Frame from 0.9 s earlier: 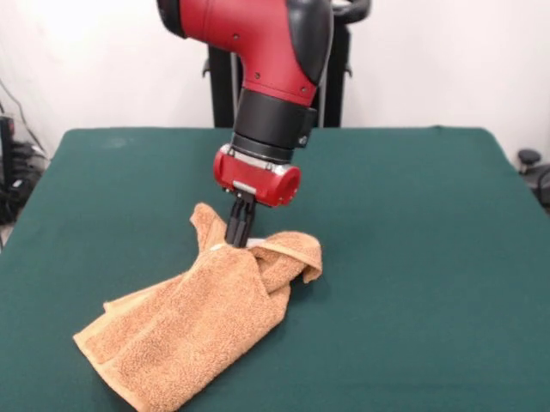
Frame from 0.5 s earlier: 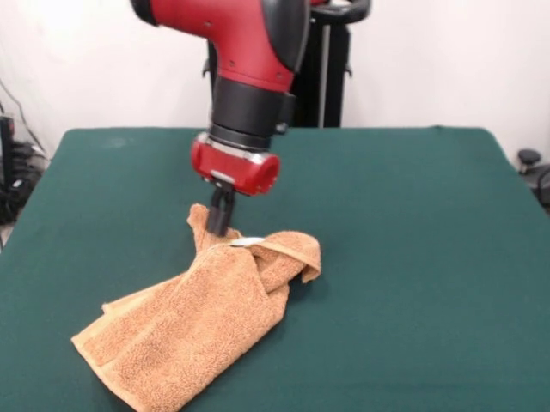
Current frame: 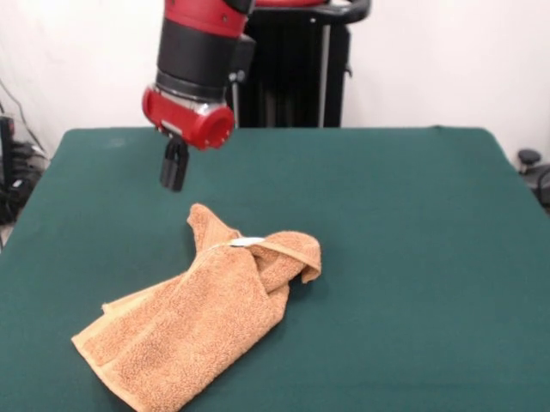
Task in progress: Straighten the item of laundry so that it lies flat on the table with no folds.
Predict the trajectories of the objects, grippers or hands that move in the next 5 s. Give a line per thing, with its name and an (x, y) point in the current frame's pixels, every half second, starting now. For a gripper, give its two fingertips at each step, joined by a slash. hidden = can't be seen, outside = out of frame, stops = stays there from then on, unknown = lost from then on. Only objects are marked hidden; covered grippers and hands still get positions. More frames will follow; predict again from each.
orange towel: (199, 313) (199, 313) (199, 313) (200, 314) (200, 315) (194, 319) (179, 324) (169, 330) (172, 327) (181, 299) (193, 248)
gripper: (169, 185)/(169, 185) (180, 179)/(180, 179) (235, 200)/(210, 187) (271, 229)/(246, 216) (278, 265)/(254, 249) (271, 265)/(248, 247) (246, 258)/(229, 243) (226, 253)/(226, 253) (223, 255)/(223, 255) (226, 222)/(226, 222) (211, 149)/(211, 149)

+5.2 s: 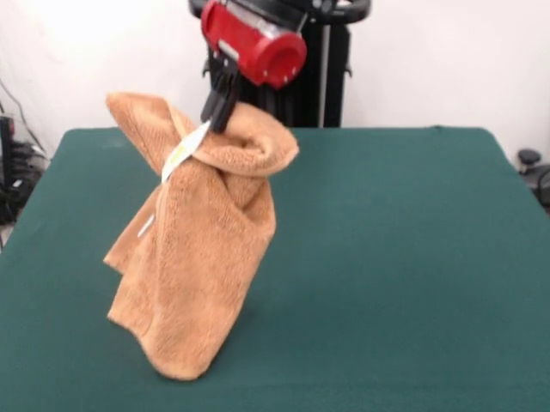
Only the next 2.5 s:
orange towel: (198, 225) (197, 165) (191, 187) (196, 204) stops
gripper: (209, 127)/(209, 127) (156, 31)/(156, 31) outside outside outside (36, 40)/(36, 40)

